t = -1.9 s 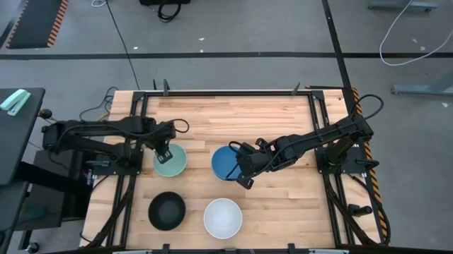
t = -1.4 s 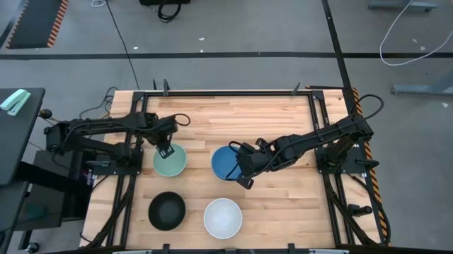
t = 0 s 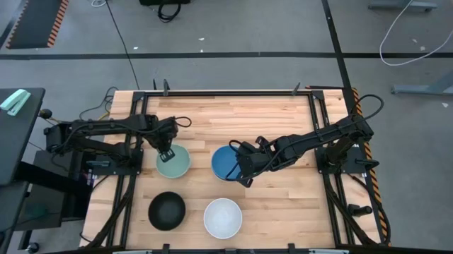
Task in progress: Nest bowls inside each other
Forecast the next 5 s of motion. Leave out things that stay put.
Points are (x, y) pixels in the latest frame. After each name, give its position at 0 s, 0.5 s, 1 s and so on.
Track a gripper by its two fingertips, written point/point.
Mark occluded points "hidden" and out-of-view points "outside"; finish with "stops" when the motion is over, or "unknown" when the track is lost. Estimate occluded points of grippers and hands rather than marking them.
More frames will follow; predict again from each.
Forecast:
mint green bowl: (173, 161) (179, 155) (191, 153) (211, 158) (225, 161) (228, 162) (230, 165) stops
robot's left gripper: (168, 148)/(168, 148) (172, 142)/(172, 142) (185, 136)/(185, 137) (207, 142)/(207, 143) (220, 145)/(220, 145) (224, 147)/(224, 147) (226, 150)/(226, 150) (225, 149)/(226, 150) (224, 149)/(226, 152) (222, 143)/(224, 149) (199, 152)/(201, 158)
robot's right gripper: (241, 164)/(242, 161) (247, 161)/(249, 158) (254, 161)/(255, 159) (260, 169)/(260, 168) (263, 171)/(263, 171) stops

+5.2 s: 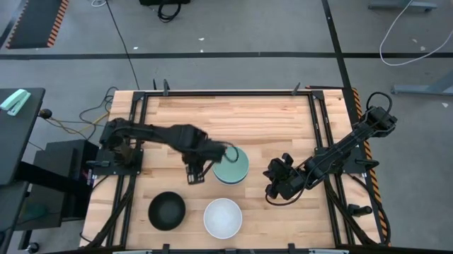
robot's left gripper: (194, 160)/(196, 168) (184, 175)/(185, 183) (179, 183)/(180, 190) (164, 173)/(165, 179) (160, 182)/(161, 186) (159, 190)/(160, 194) (162, 190)/(163, 195) (160, 188)/(162, 194) (159, 193)/(161, 198) (163, 194)/(164, 200) (165, 195)/(166, 201)

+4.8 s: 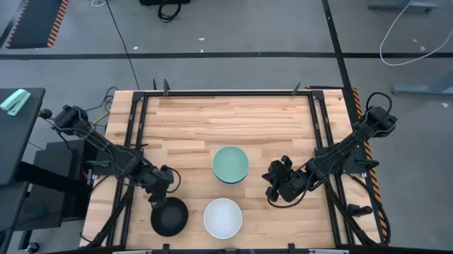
mint green bowl: (231, 164) (231, 164) (231, 164) (231, 164) (231, 164) (231, 164) (231, 164) (231, 164) (231, 164) (224, 167) (221, 168)
blue bowl: (231, 166) (231, 166) (231, 166) (231, 166) (231, 166) (231, 166) (231, 166) (231, 166) (231, 166) (224, 169) (221, 170)
black bowl: (169, 217) (170, 213) (170, 210) (171, 207) (172, 204) (182, 191) (195, 175) (204, 165) (208, 161) stops
robot's left gripper: (164, 194)/(165, 199) (163, 192)/(165, 197) (167, 198)/(168, 202) (168, 198)/(168, 198) (172, 192)/(172, 192) (180, 179)/(180, 179) (197, 157)/(197, 157) (203, 146)/(203, 146) (207, 144)/(207, 144) (208, 140)/(208, 140) (209, 145)/(209, 146)
robot's right gripper: (263, 177)/(263, 176) (263, 177)/(263, 176) (262, 177)/(263, 176) (262, 177)/(263, 176) (262, 177)/(263, 176) (262, 176)/(263, 176) (262, 175)/(262, 175) (258, 160)/(258, 160) (251, 161)/(251, 161) (239, 160)/(239, 160) (237, 159)/(237, 159)

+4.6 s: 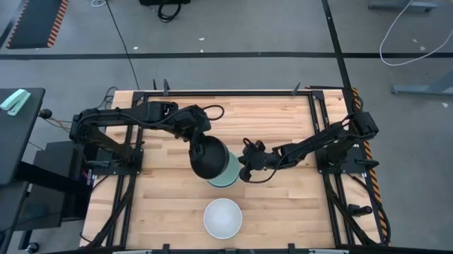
mint green bowl: (222, 168) (221, 168) (220, 169) (219, 169) (215, 169) (213, 170) (214, 171) (214, 171) stops
blue bowl: (222, 169) (221, 170) (220, 170) (219, 170) (215, 171) (213, 171) (214, 172) (214, 173) (215, 174) (215, 174) hidden
black bowl: (210, 157) (212, 162) (215, 166) (215, 167) (213, 168) (212, 168) (214, 170) (214, 171) (214, 171) (214, 172) (216, 174)
robot's left gripper: (208, 140)/(208, 140) (210, 149)/(210, 149) (213, 152)/(213, 153) (215, 154)/(215, 154) (209, 154)/(209, 154) (208, 154)/(209, 155) (217, 151)/(218, 155) (215, 152)/(216, 156) (213, 152)/(214, 156) (213, 151)/(214, 155) (213, 155)/(214, 159)
robot's right gripper: (237, 160)/(237, 160) (239, 157)/(239, 157) (249, 155)/(249, 155) (253, 155)/(253, 155) stops

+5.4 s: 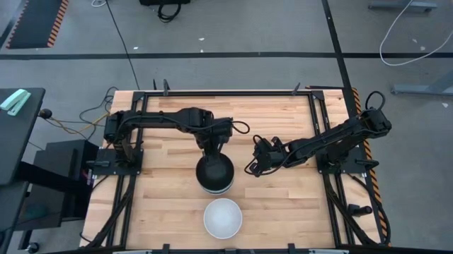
robot's left gripper: (212, 149)/(213, 154) (213, 149)/(214, 154) (214, 148)/(216, 154) (216, 132)/(217, 139) (201, 118)/(203, 124) (195, 112)/(198, 118) stops
robot's right gripper: (254, 155)/(254, 155) (254, 155)/(254, 155) (254, 155)/(254, 155) (247, 156)/(247, 156) (234, 151)/(234, 151) (224, 158)/(224, 158) (222, 154)/(222, 154) (220, 156)/(220, 156) (212, 160)/(212, 160) (195, 170)/(195, 170) (195, 172)/(195, 172)

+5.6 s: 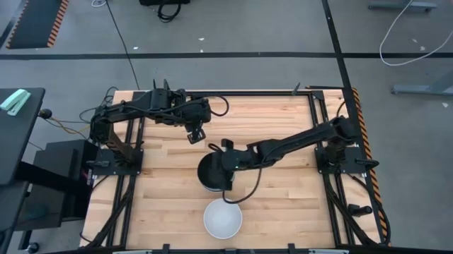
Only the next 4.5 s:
white bowl: (222, 218) (222, 218) (222, 218) (222, 218) (222, 218) (222, 219) (221, 219) (223, 220) (224, 221) (231, 226)
robot's left gripper: (195, 114)/(198, 120) (195, 114)/(198, 120) (195, 120)/(198, 126) (195, 121)/(198, 128) (195, 121)/(198, 128) (196, 126)/(199, 133) (184, 127)/(186, 133) (171, 132)/(174, 137) (176, 141)/(178, 146) (184, 148)/(185, 152)
robot's right gripper: (209, 168)/(209, 167) (232, 188)/(232, 187) (238, 209)/(239, 206) (243, 213)/(244, 209) (242, 213)/(244, 209) (239, 214)/(241, 210) stops

